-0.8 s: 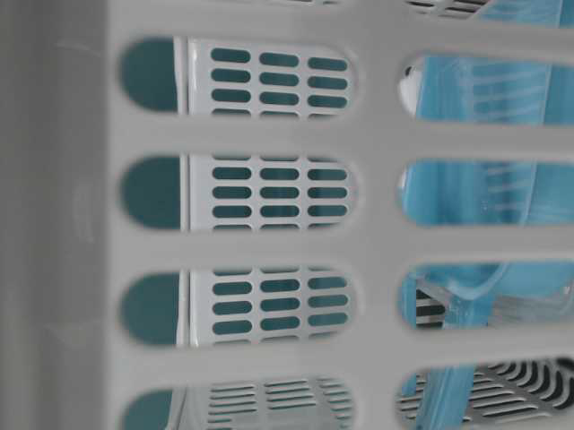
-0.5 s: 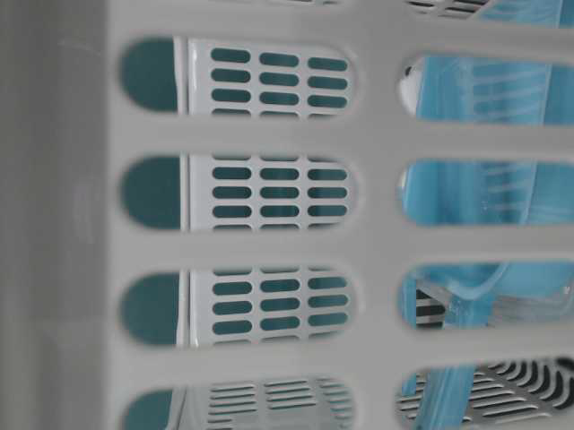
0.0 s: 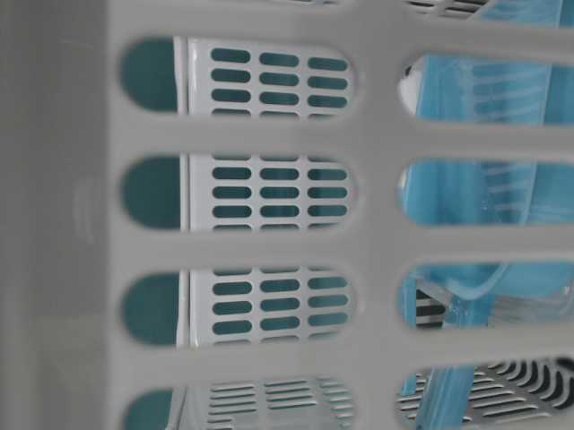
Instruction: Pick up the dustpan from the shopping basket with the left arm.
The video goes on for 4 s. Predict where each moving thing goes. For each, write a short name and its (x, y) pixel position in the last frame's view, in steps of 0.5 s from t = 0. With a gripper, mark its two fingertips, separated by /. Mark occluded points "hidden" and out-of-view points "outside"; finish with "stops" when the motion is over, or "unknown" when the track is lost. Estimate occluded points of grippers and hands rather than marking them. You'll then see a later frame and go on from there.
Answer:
blue plastic dustpan: (489, 179) (489, 179) (489, 179) (490, 183) (445, 189) hidden hidden hidden hidden
black robot gripper: outside outside (370, 328)/(368, 371) (464, 353)/(500, 392) (421, 354)/(431, 374) outside outside outside outside

